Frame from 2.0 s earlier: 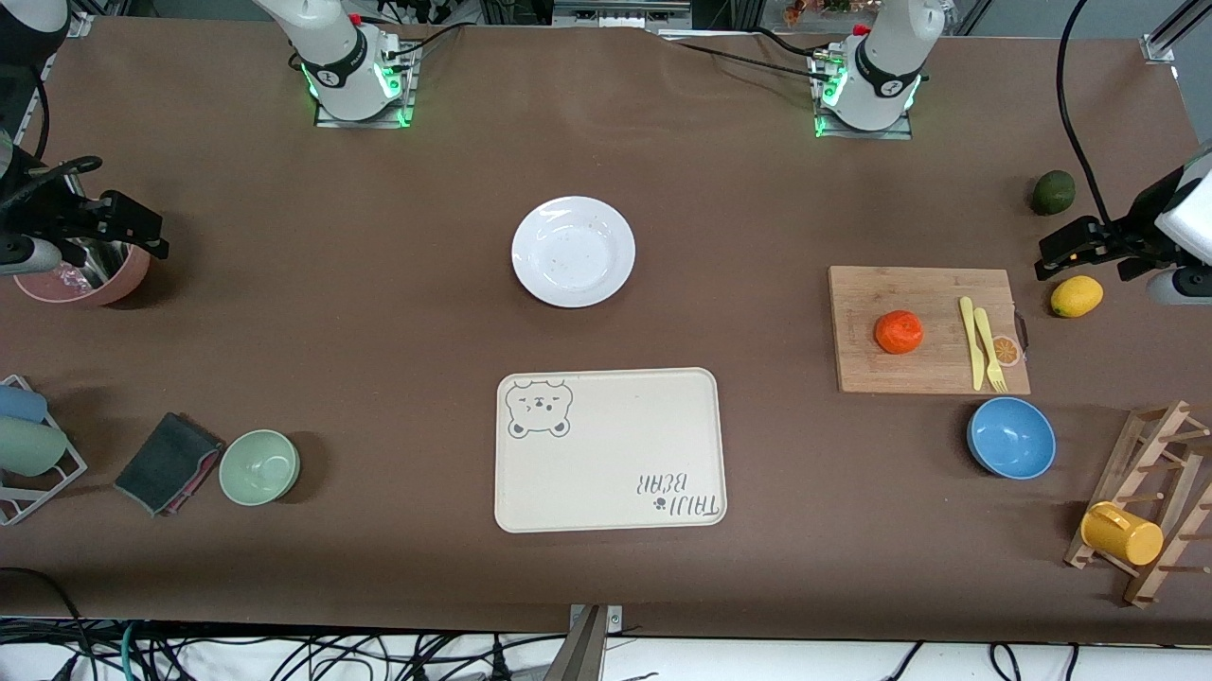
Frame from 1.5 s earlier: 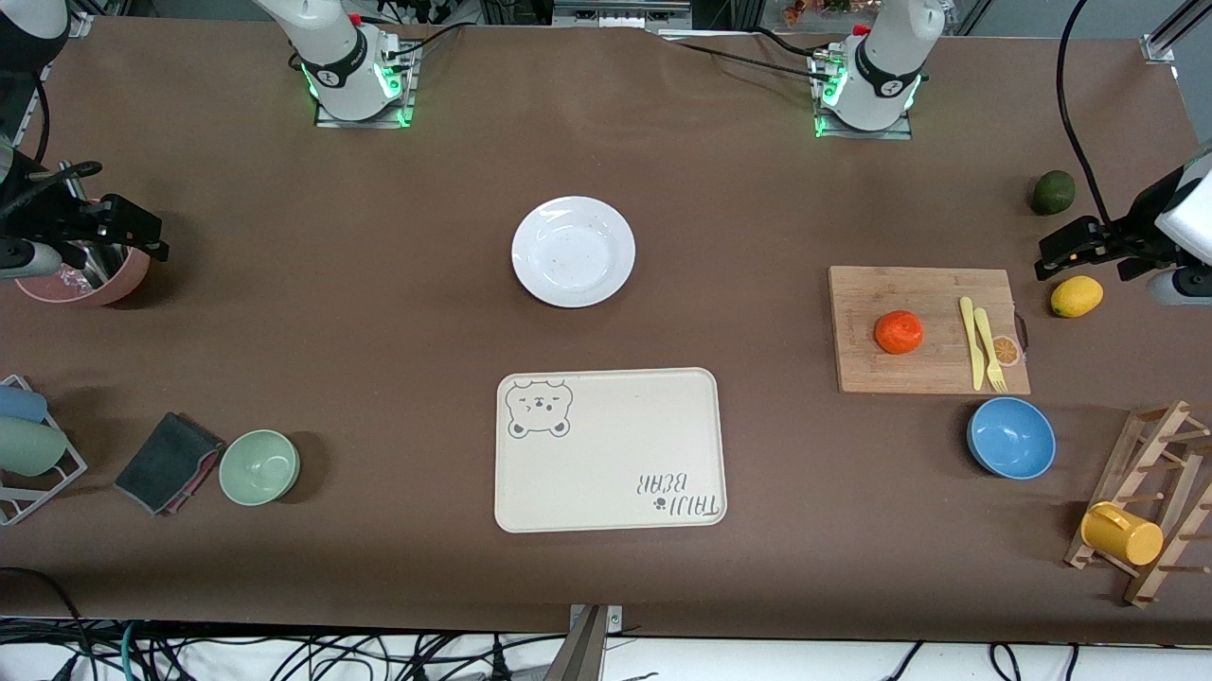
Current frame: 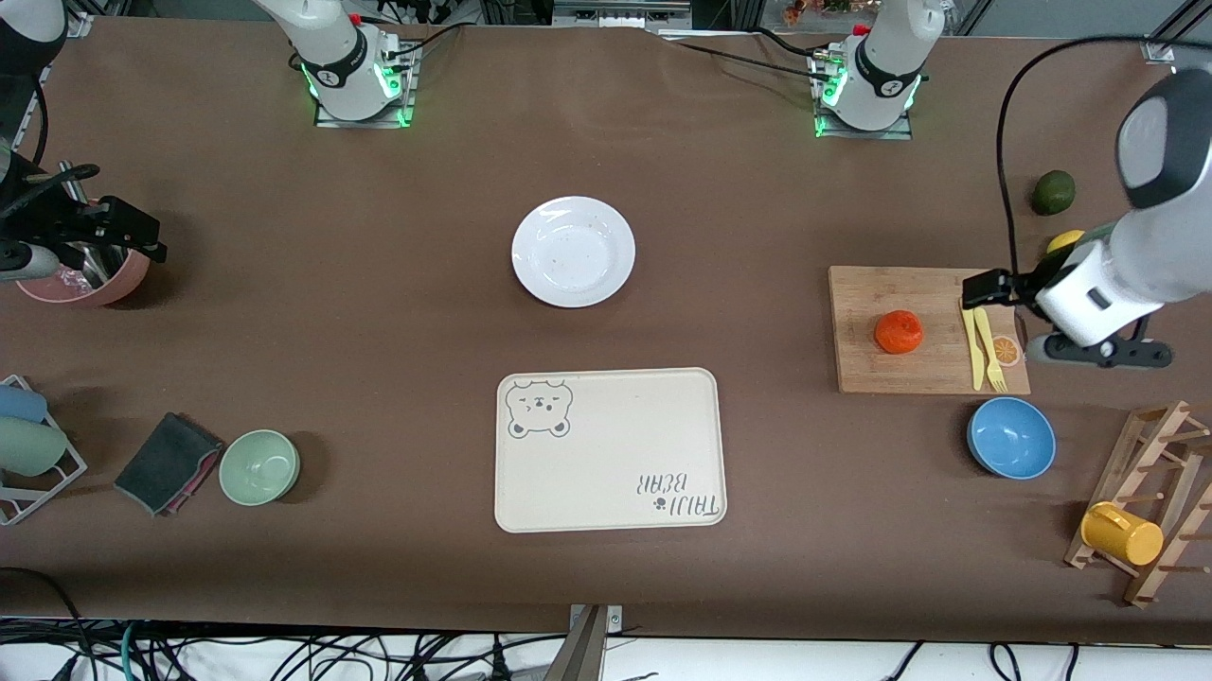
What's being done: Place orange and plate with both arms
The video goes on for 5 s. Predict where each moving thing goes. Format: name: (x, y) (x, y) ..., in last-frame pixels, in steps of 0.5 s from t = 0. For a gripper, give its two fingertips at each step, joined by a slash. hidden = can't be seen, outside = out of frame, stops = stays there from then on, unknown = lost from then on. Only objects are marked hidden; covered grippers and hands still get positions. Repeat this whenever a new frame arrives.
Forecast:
orange: (900, 331) (900, 331) (900, 331) (900, 331) (900, 331) (864, 324) (779, 309) (680, 273) (612, 243) (596, 245) (581, 247)
robot's left gripper: (968, 300)/(1035, 306) (920, 335)/(980, 341) (894, 332)/(946, 337) (882, 324)/(932, 327) (876, 326)/(924, 328) (876, 328)/(913, 330) (798, 323)/(835, 323) (653, 266)/(689, 257) (578, 239)/(609, 222) (560, 247)/(589, 229) (555, 261)/(592, 234)

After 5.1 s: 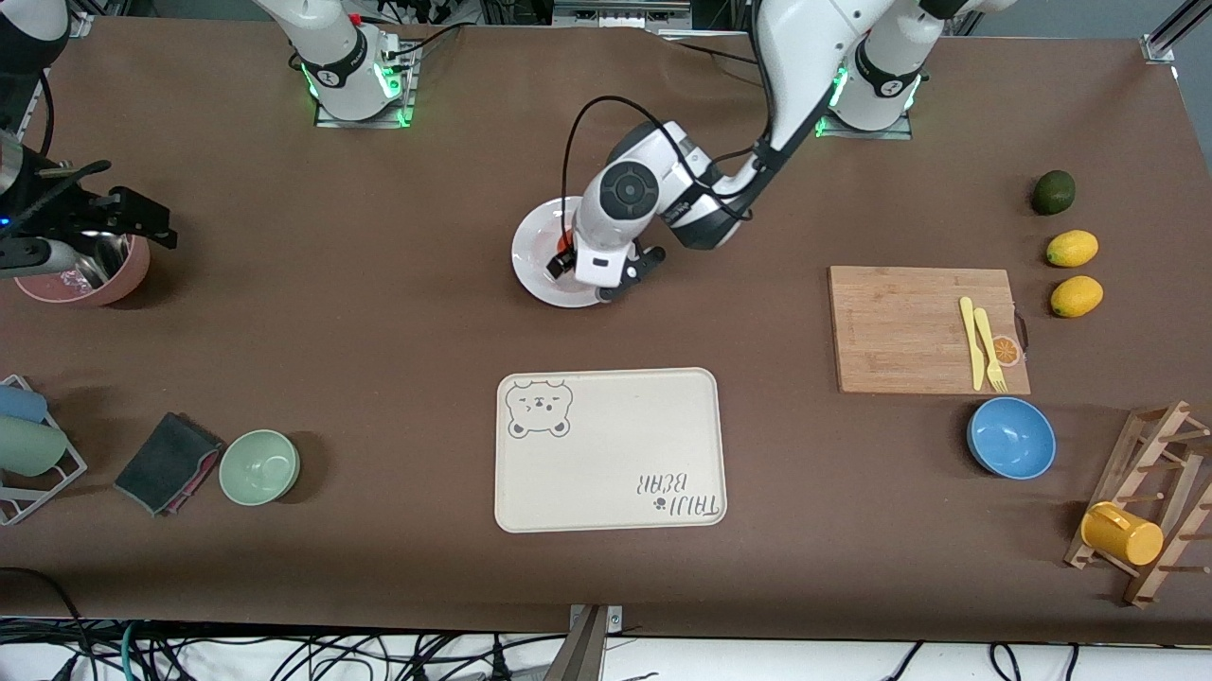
orange: (578, 248) (578, 248) (578, 248) (578, 248) (578, 248) (578, 248) (581, 252) (589, 262) (592, 290) (595, 323) (600, 401)
white plate: (572, 250) (572, 250) (572, 250) (572, 250) (572, 250) (572, 250) (574, 250) (578, 250) (580, 273) (581, 304) (590, 378)
robot's left gripper: (562, 265)/(600, 237) (693, 305)/(743, 284) (899, 364)/(951, 349) (983, 378)/(1038, 367) (1021, 337)/(1083, 325) (1010, 286)/(1084, 283) (1017, 269)/(1090, 265) stops
robot's right gripper: (97, 249)/(170, 242) (154, 233)/(219, 222) (296, 233)/(337, 218) (414, 250)/(449, 233) (479, 271)/(495, 253) (509, 281)/(529, 263) (518, 286)/(540, 268) (542, 276)/(545, 273) (543, 280)/(545, 279) (538, 325)/(540, 323) (546, 393)/(548, 392)

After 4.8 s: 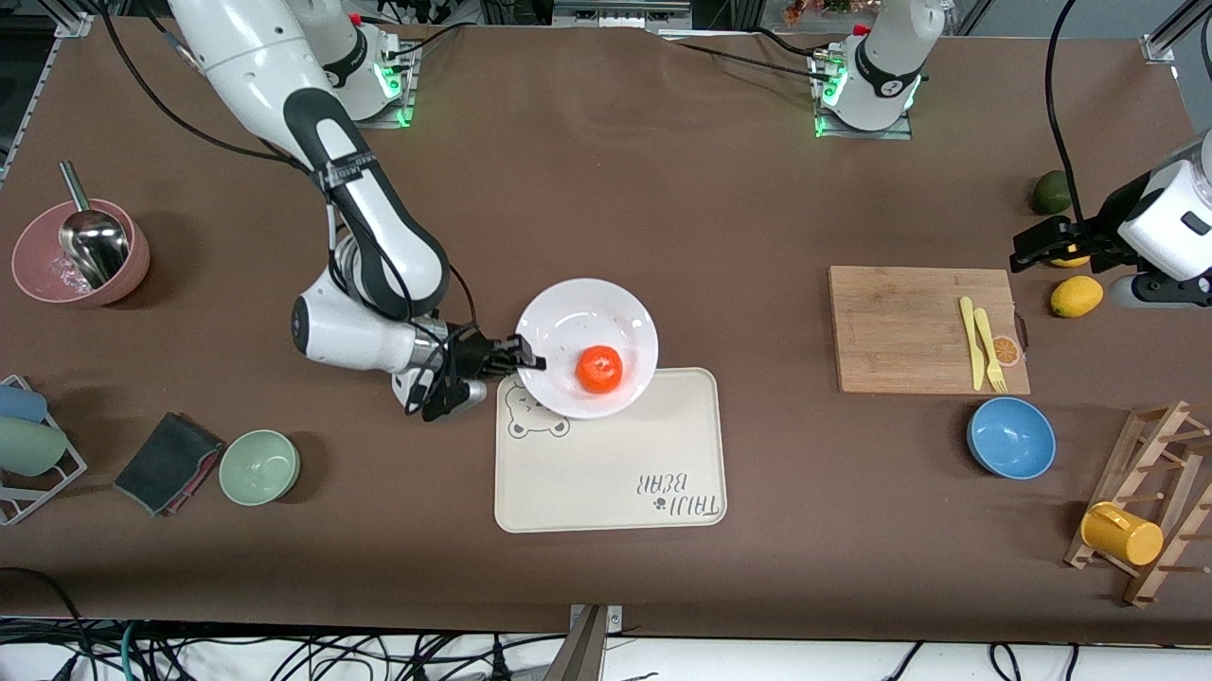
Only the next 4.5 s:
orange: (598, 369) (603, 450) (623, 464) stops
white plate: (587, 346) (595, 426) (616, 441) stops
robot's right gripper: (539, 365)/(541, 363) (548, 438)/(550, 437) (566, 449)/(569, 449) (542, 464)/(566, 452) (451, 451)/(498, 420) (229, 352)/(295, 324) (129, 266)/(206, 244) (170, 254)/(240, 245) (91, 236)/(164, 240) unknown

